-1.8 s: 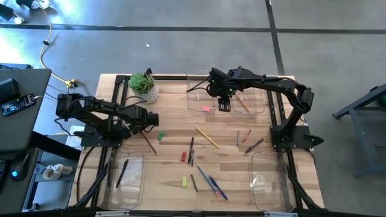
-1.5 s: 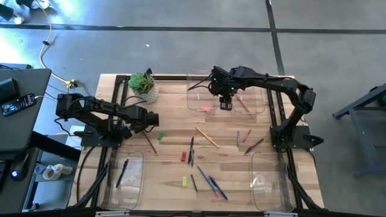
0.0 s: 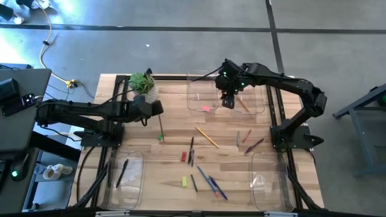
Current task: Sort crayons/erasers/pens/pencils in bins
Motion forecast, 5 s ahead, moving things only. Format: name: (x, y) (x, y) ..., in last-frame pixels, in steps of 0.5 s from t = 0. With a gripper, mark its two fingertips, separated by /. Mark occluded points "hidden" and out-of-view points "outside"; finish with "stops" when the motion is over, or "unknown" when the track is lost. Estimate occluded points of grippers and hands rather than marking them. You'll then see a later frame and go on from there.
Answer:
brown pencil: (161, 127) (170, 120) (177, 115) (181, 113) (187, 110) (190, 111) (193, 111) (204, 108) (216, 99) (226, 87) (239, 78)
robot's left gripper: (159, 109)/(159, 109) (172, 99)/(172, 99) (177, 97)/(177, 97) (180, 96)/(180, 96) (188, 95)/(188, 95) (191, 96)/(191, 96) (191, 96)/(191, 98) (189, 96)/(190, 101) (182, 93)/(185, 97) (178, 89)/(181, 93) (173, 82)/(177, 85)
robot's right gripper: (220, 100)/(221, 94) (200, 107)/(201, 102) (187, 109)/(188, 104) (186, 110)/(188, 104) (185, 108)/(187, 103) (187, 107)/(187, 106) (189, 107)/(189, 107) (203, 106)/(204, 106) (213, 93)/(213, 93) (221, 83)/(221, 82) (236, 71)/(237, 71)

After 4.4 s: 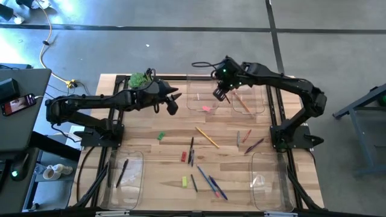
brown pencil: (223, 91) (236, 77) (243, 88) (245, 98) (246, 101) (246, 102) (245, 103) stops
robot's left gripper: (179, 89)/(181, 93) (175, 84)/(178, 88) (170, 78)/(174, 81) (169, 85)/(172, 87) (164, 98)/(168, 100) (167, 106)/(171, 108) (166, 103)/(169, 105) (164, 95)/(167, 99) (160, 102)/(162, 106) (165, 110)/(166, 114) (167, 114)/(168, 119)
robot's right gripper: (219, 87)/(219, 86) (233, 70)/(233, 70) (238, 83)/(238, 83) (240, 93)/(241, 93) (242, 97)/(242, 97) (242, 96)/(243, 96) (241, 95)/(244, 93) (234, 95)/(237, 93) (226, 114)/(229, 112) (228, 132)/(232, 131) (234, 137)/(238, 137)

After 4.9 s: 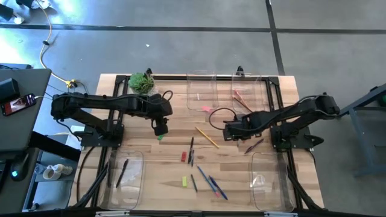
robot's left gripper: (167, 114)/(168, 119) (170, 113)/(171, 118) (170, 113)/(170, 118) (169, 113)/(170, 118) (168, 109)/(169, 114) (166, 104)/(168, 109) (167, 107)/(169, 112) (165, 112)/(166, 116) (161, 119)/(164, 122) (161, 121)/(164, 124) (161, 122)/(165, 125)
robot's right gripper: (234, 137)/(238, 137) (234, 135)/(239, 135) (235, 139)/(240, 138) (235, 141)/(240, 141) (237, 141)/(238, 141) (235, 141)/(235, 141) (223, 136)/(223, 136) (232, 130)/(232, 130) (250, 137)/(250, 137) (263, 150)/(263, 150) (271, 163)/(271, 163)

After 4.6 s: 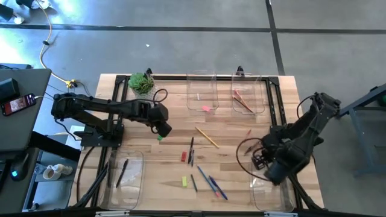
green eraser: (160, 136) (160, 136) (160, 136) (160, 136) hidden hidden hidden hidden hidden hidden (181, 125)
robot's left gripper: (161, 122)/(164, 125) (161, 123)/(165, 126) (160, 123)/(166, 128) (160, 123)/(166, 127) (160, 124)/(165, 128) (157, 129)/(163, 133) (157, 133)/(163, 137) (158, 135)/(163, 139) (160, 136)/(161, 137) (165, 137)/(166, 138) (181, 125)/(183, 126)
robot's right gripper: (265, 152)/(265, 152) (271, 165)/(271, 165) (269, 177)/(269, 177) (265, 183)/(265, 183) (264, 181)/(265, 181) (262, 184)/(265, 182) (263, 186)/(266, 184) (263, 186)/(266, 184) (265, 180)/(268, 178) (262, 177)/(265, 175) (253, 166)/(256, 165)

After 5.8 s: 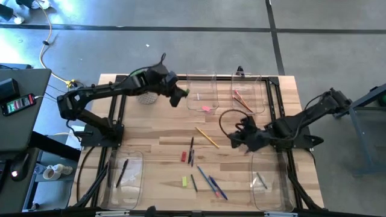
green eraser: (187, 92) (191, 89) (195, 96) (200, 105) stops
robot's left gripper: (186, 92)/(187, 94) (190, 90)/(190, 91) (193, 96)/(194, 97) (192, 96)/(194, 99) (191, 91)/(192, 95) (180, 99)/(181, 102) (167, 108)/(170, 112) (167, 116)/(169, 120) stops
robot's right gripper: (227, 135)/(229, 134) (218, 117)/(220, 116) (216, 121)/(219, 120) (214, 129)/(217, 128) (211, 125)/(214, 124) (215, 133)/(218, 131) (215, 141)/(217, 138) (212, 144)/(215, 141) (213, 145)/(215, 142) (214, 145)/(216, 143) (216, 144)/(217, 144)

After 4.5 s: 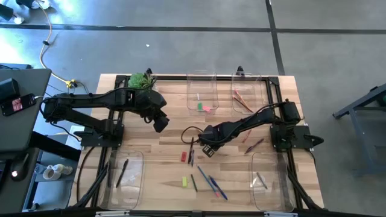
yellow pencil: (209, 141) (210, 142) (211, 143) (212, 142) hidden hidden (245, 98) (244, 99) (243, 102) stops
robot's left gripper: (167, 116)/(169, 120) (167, 116)/(169, 120) (166, 116)/(169, 120) (166, 112)/(168, 116) (170, 105)/(172, 109) (174, 96)/(176, 100) (173, 92)/(176, 97) (172, 91)/(175, 94) (177, 102)/(180, 106) (181, 118)/(184, 122) (176, 119)/(180, 122)
robot's right gripper: (214, 145)/(216, 143) (216, 144)/(217, 144) (219, 147)/(220, 147) (218, 139)/(218, 139) (230, 113)/(230, 113) (248, 96)/(248, 96) (253, 101)/(253, 101) (249, 103)/(249, 103) (251, 107)/(251, 107) (249, 107)/(251, 106) (248, 105)/(251, 103)

